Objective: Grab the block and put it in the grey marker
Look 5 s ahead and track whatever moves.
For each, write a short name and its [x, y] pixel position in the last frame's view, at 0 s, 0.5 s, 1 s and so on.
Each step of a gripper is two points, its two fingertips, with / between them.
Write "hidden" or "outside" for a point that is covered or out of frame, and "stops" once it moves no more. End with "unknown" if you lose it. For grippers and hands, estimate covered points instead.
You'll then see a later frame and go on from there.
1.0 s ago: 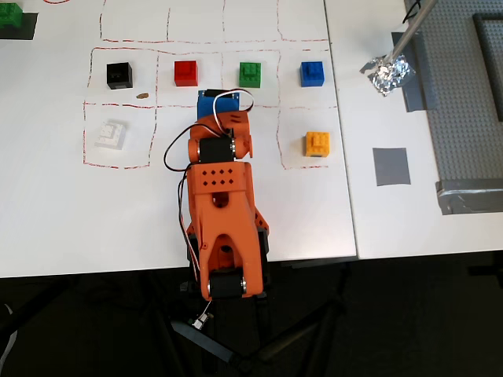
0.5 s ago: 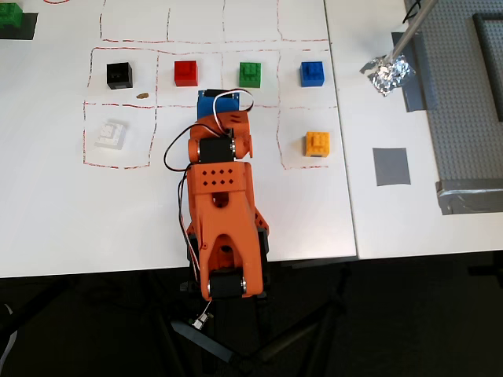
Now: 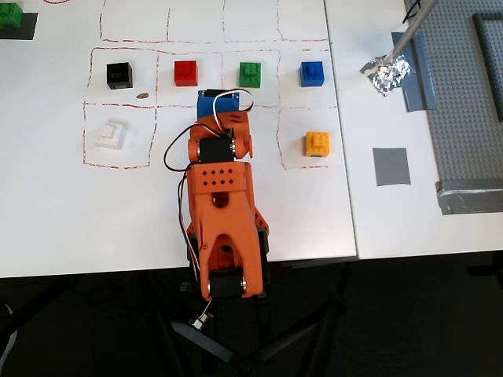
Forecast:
red block: [186, 73] [186, 73] hidden hidden [186, 73] hidden hidden [186, 73] [189, 72] hidden [336, 134]
gripper: [219, 96]/[219, 96] [208, 113]/[208, 113] [173, 91]/[173, 91] [162, 82]/[166, 108] [175, 85]/[176, 120] [180, 79]/[179, 112] [182, 78]/[182, 99] [181, 74]/[181, 81] [188, 82]/[188, 89] [226, 75]/[229, 83] [314, 117]/[316, 126]

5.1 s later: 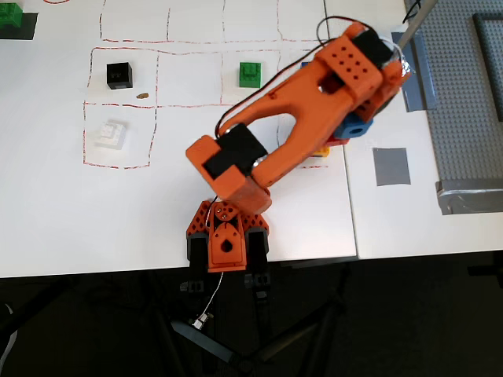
red block: [336, 134] [398, 153] [395, 157] [393, 161] stops
gripper: [325, 127]/[327, 135] [389, 149]/[390, 158] [382, 161]/[383, 170] [387, 160]/[391, 200] [387, 159]/[397, 194] [302, 135]/[303, 137] [250, 73]/[250, 73] [237, 43]/[237, 43] [218, 88]/[218, 88] [217, 96]/[217, 96] [217, 95]/[217, 95]

